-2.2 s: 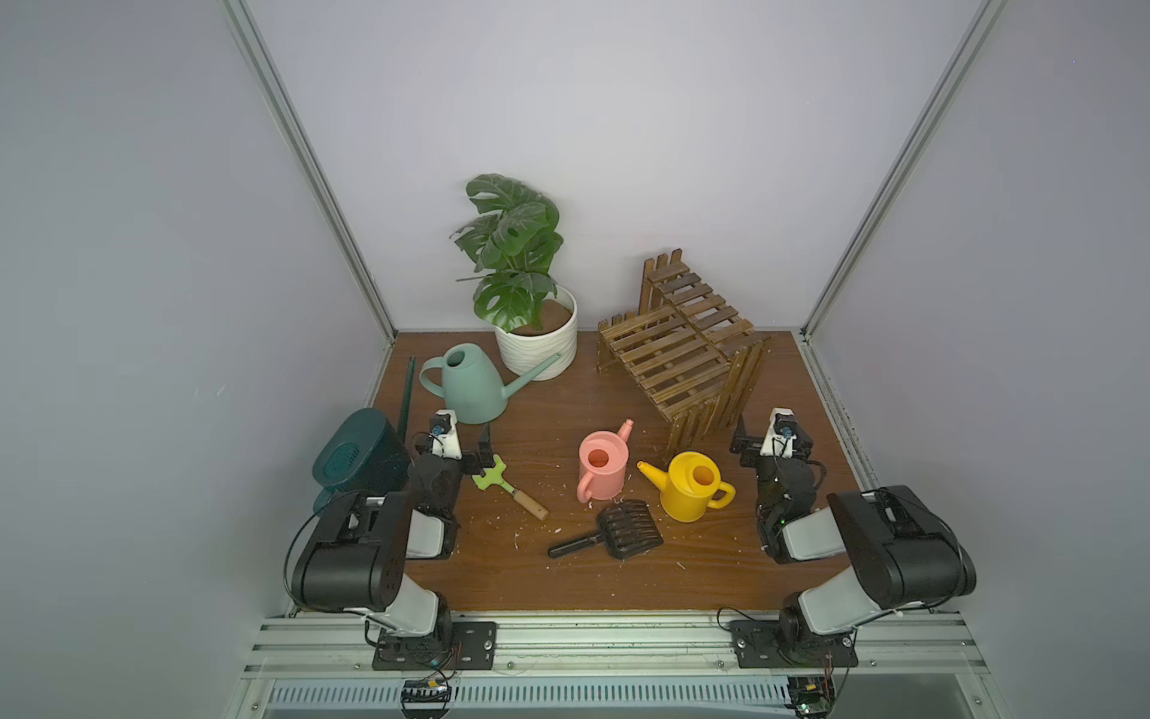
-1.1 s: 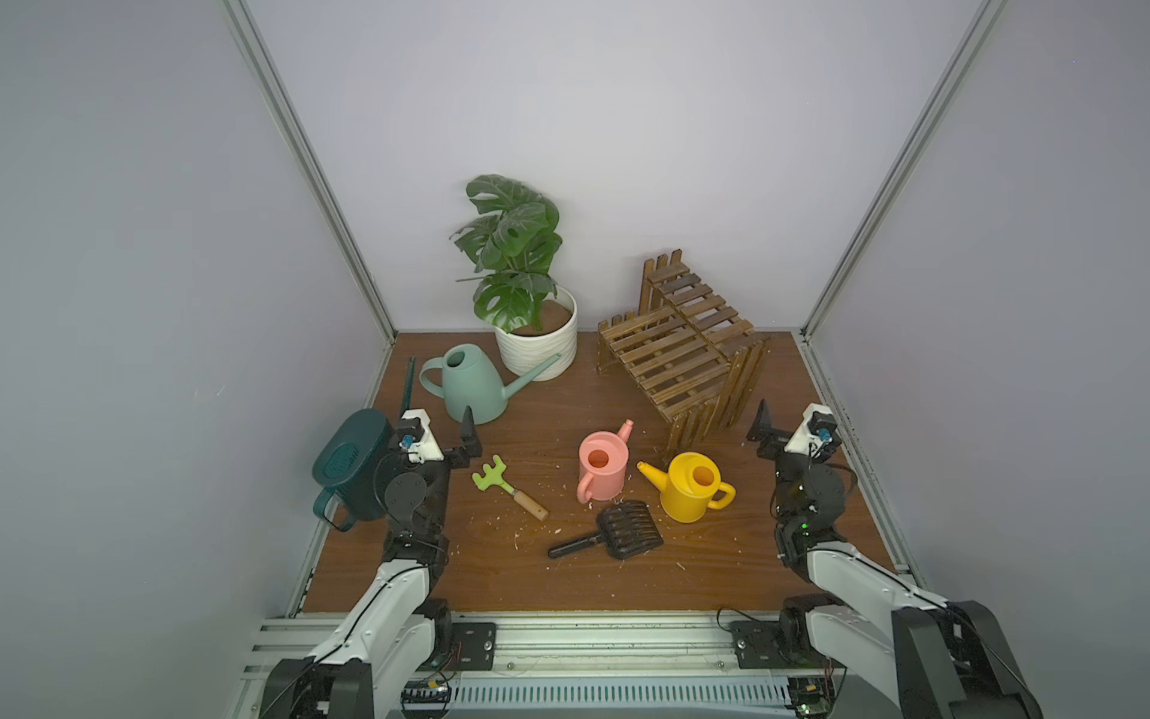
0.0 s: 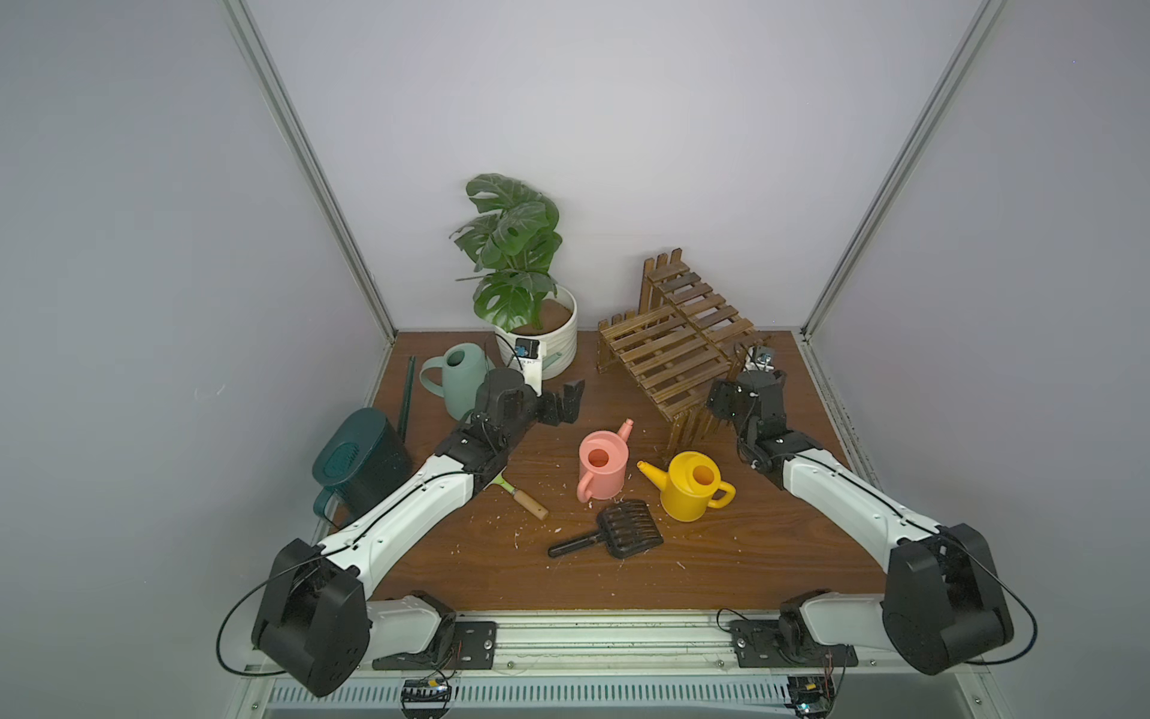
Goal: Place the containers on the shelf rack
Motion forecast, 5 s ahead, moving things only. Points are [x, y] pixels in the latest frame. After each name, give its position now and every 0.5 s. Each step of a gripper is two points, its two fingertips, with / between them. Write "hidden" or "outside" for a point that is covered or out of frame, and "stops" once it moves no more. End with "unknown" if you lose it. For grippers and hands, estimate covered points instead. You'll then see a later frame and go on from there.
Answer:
robot's left gripper: [542, 376]/[583, 385] [570, 364]/[610, 373] [611, 331]/[645, 337] [617, 340]/[635, 343] [618, 341]/[625, 342] [613, 356]/[616, 356] [609, 372]/[612, 372] [604, 386]/[606, 386] [601, 387]/[605, 387] [597, 389]/[618, 389] [590, 377]/[625, 379]
robot's right gripper: [717, 380]/[753, 388] [752, 361]/[776, 367] [762, 354]/[775, 356] [760, 355]/[773, 357] [760, 352]/[772, 353] [753, 344]/[763, 344] [746, 341]/[756, 340] [733, 333]/[742, 330] [726, 333]/[735, 330] [716, 337]/[735, 331] [731, 347]/[768, 340]

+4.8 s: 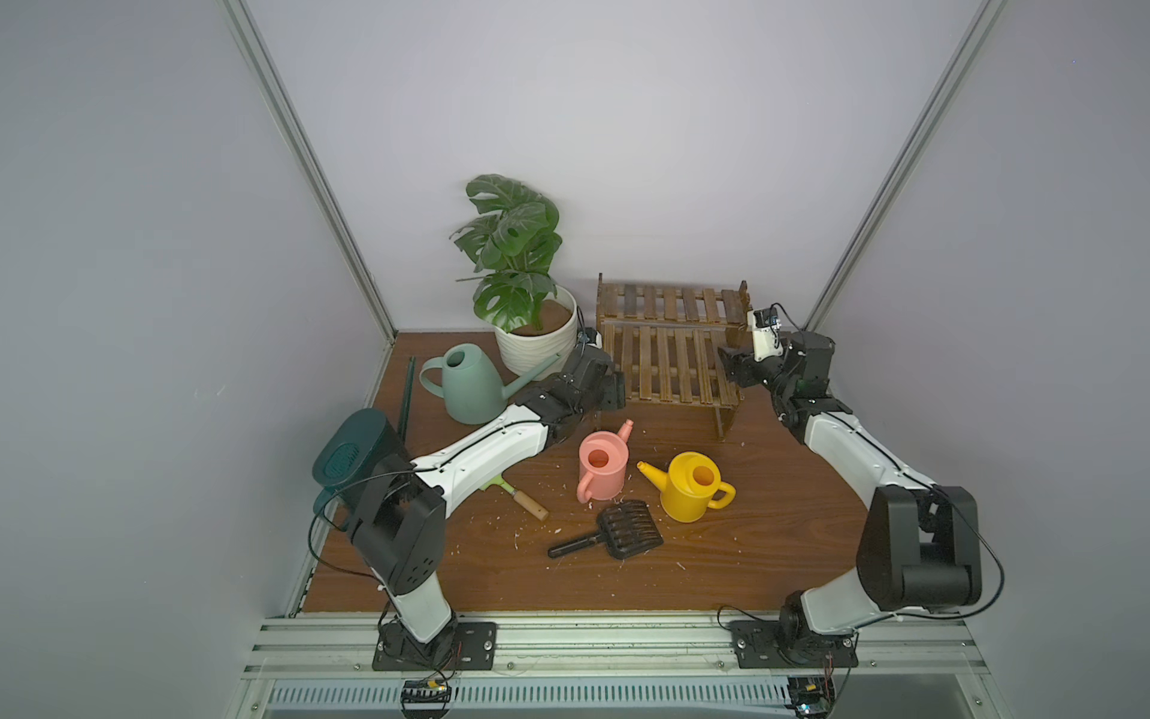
yellow watering can: [688, 485] [688, 485] [688, 485] [688, 485] [686, 485] [676, 487] [668, 489] [674, 466] [679, 419] [691, 389] [706, 385]
robot's left gripper: [591, 381]/[623, 382] [593, 374]/[636, 383] [596, 370]/[638, 387] [592, 368]/[633, 385] [590, 370]/[631, 387] [587, 372]/[627, 388] [587, 376]/[627, 392] [586, 374]/[626, 390] [574, 359]/[617, 372] stops
robot's right gripper: [720, 346]/[752, 339] [728, 372]/[763, 365] [715, 466]/[743, 427] [719, 533]/[731, 489] [709, 519]/[720, 485] [699, 512]/[705, 492] [696, 505]/[698, 499] [701, 486]/[703, 480] [704, 446]/[707, 441] [702, 424]/[707, 423] [722, 416]/[729, 416]

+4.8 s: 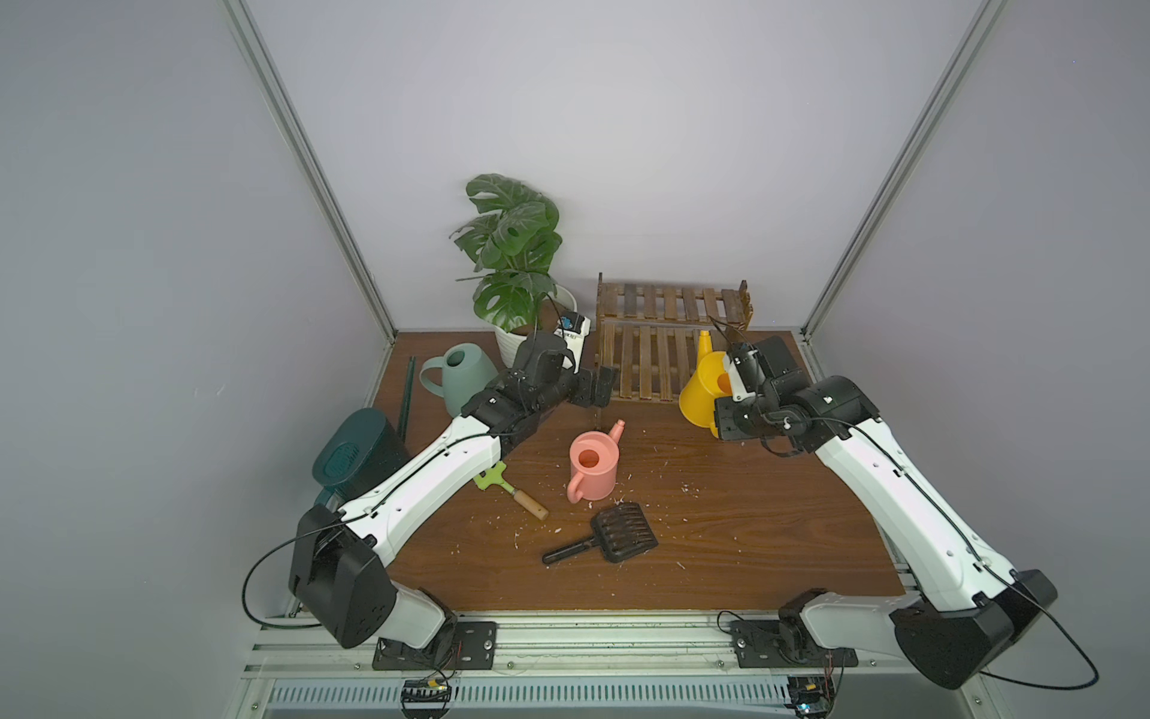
robot's left gripper: [571, 358]/[614, 371] [571, 362]/[614, 375] [569, 362]/[613, 375] [568, 363]/[611, 377] [566, 363]/[610, 377] [566, 363]/[609, 377] [566, 364]/[609, 378] [566, 364]/[609, 378] [566, 364]/[609, 378] [561, 370]/[605, 384] [522, 375]/[570, 378]
robot's right gripper: [721, 421]/[727, 420] [714, 412]/[720, 412] [715, 408]/[721, 408] [709, 406]/[715, 406] [709, 402]/[715, 403] [710, 402]/[717, 402] [710, 398]/[719, 398] [706, 397]/[724, 397] [705, 397]/[727, 397] [710, 391]/[735, 392] [715, 371]/[750, 371]

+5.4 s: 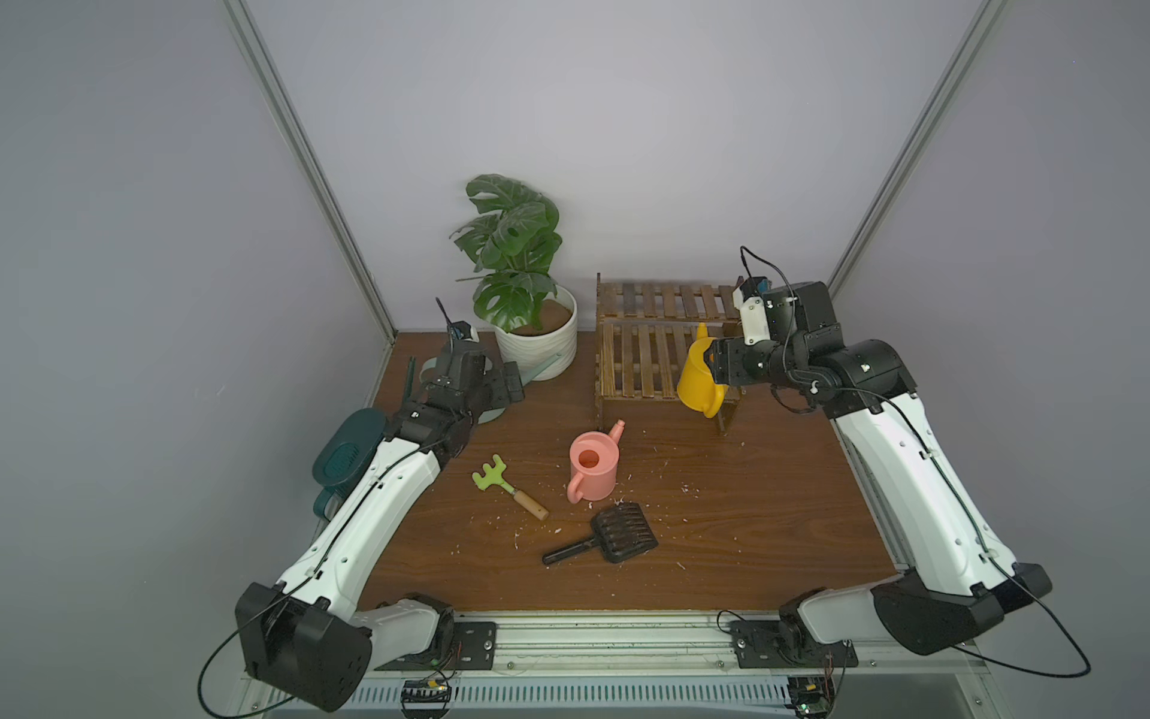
pink watering can: [595, 464] [595, 464] [595, 464] [595, 464] [595, 464] [589, 459] [592, 446] [610, 425] [640, 394] [650, 374] [649, 374]
robot's left gripper: [469, 381]/[517, 373] [500, 402]/[543, 400] [545, 442]/[584, 453] [555, 476]/[589, 493] [557, 485]/[583, 496] [570, 485]/[579, 489] [570, 484]/[576, 486] [595, 464]/[602, 466] [625, 429]/[632, 431] [641, 418]/[648, 419] [643, 415]/[650, 416]
robot's right gripper: [708, 357]/[744, 354] [705, 370]/[736, 368] [704, 371]/[751, 366] [705, 378]/[755, 371] [708, 379]/[759, 373] [709, 377]/[759, 372] [711, 373]/[760, 368] [712, 370]/[761, 365] [708, 372]/[757, 364] stops

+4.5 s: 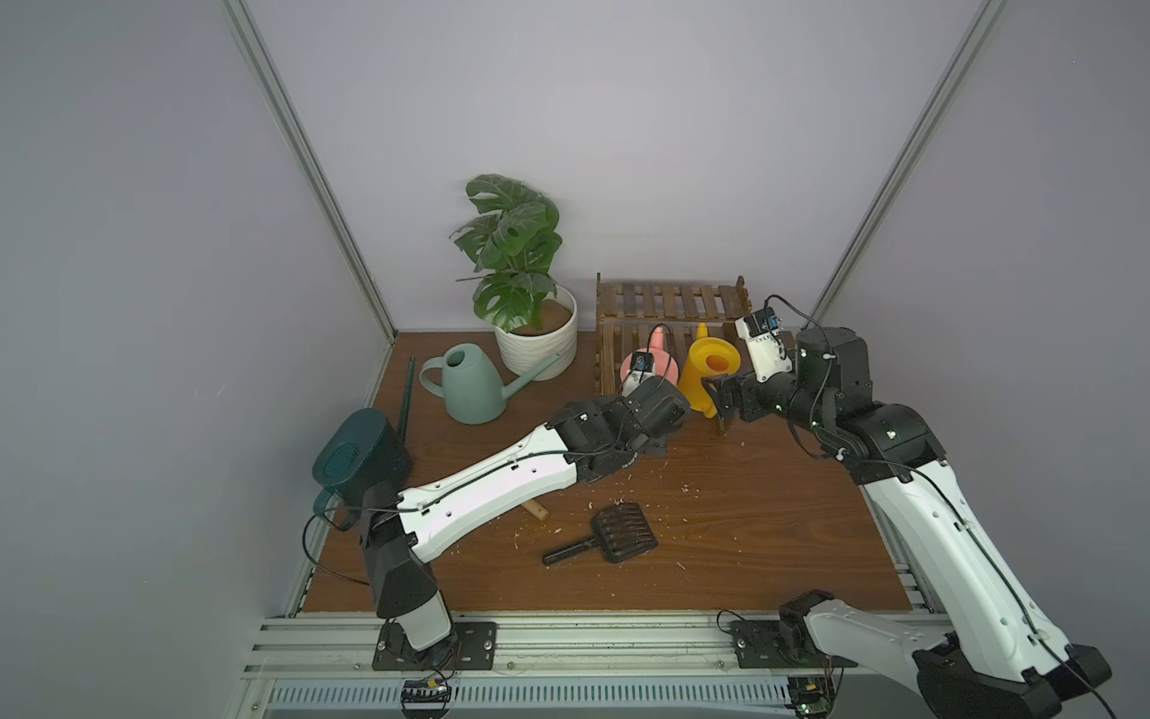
robot's left gripper: [642, 418]/[649, 419] [644, 415]/[651, 416] [640, 410]/[647, 411] [639, 404]/[646, 405] [632, 403]/[646, 405] [634, 395]/[651, 398] [634, 391]/[651, 393] [630, 385]/[649, 387] stops

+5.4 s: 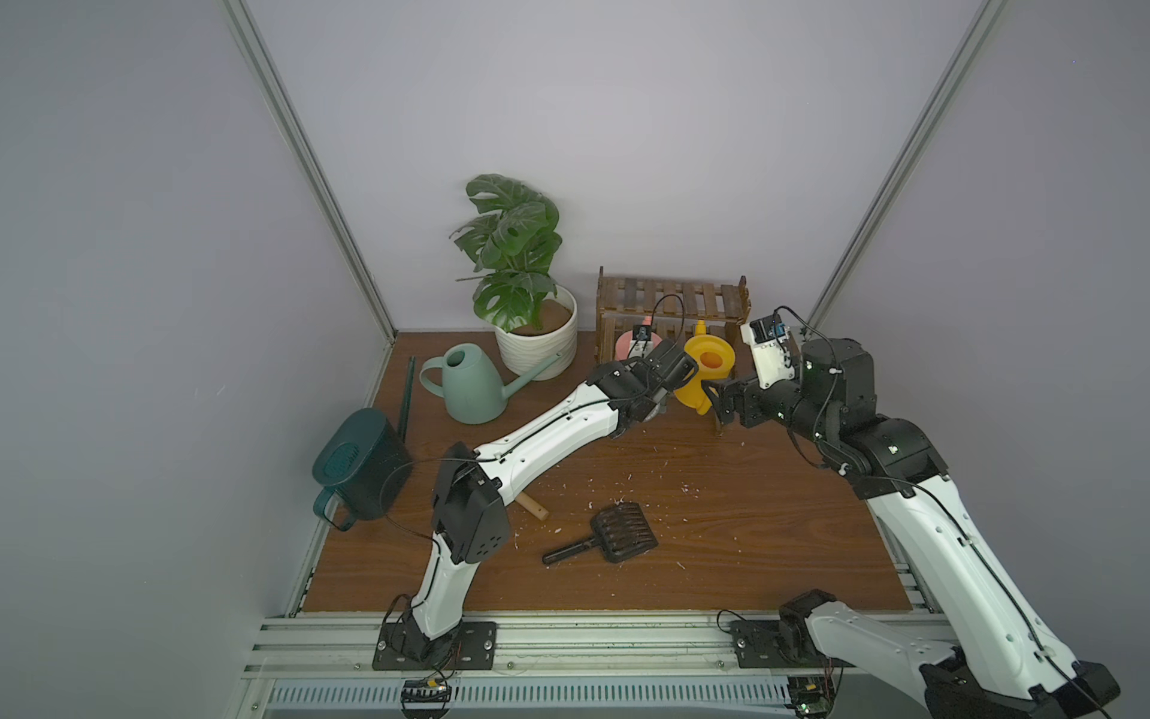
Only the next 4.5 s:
pale green watering can: [474, 383] [474, 383] [474, 383] [474, 383] [474, 383] [474, 383] [476, 381] [482, 385] [496, 400] [514, 421]
robot's left gripper: [622, 384]/[649, 386] [612, 378]/[649, 380] [564, 365]/[613, 368] [535, 361]/[577, 379] [523, 372]/[559, 396] [532, 368]/[556, 386] [539, 368]/[552, 377] [540, 381]/[551, 388] [552, 400]/[563, 407] [579, 424]/[590, 432]
robot's right gripper: [704, 383]/[750, 367] [704, 381]/[751, 365] [703, 373]/[749, 357] [689, 370]/[729, 355] [692, 371]/[732, 355] stops

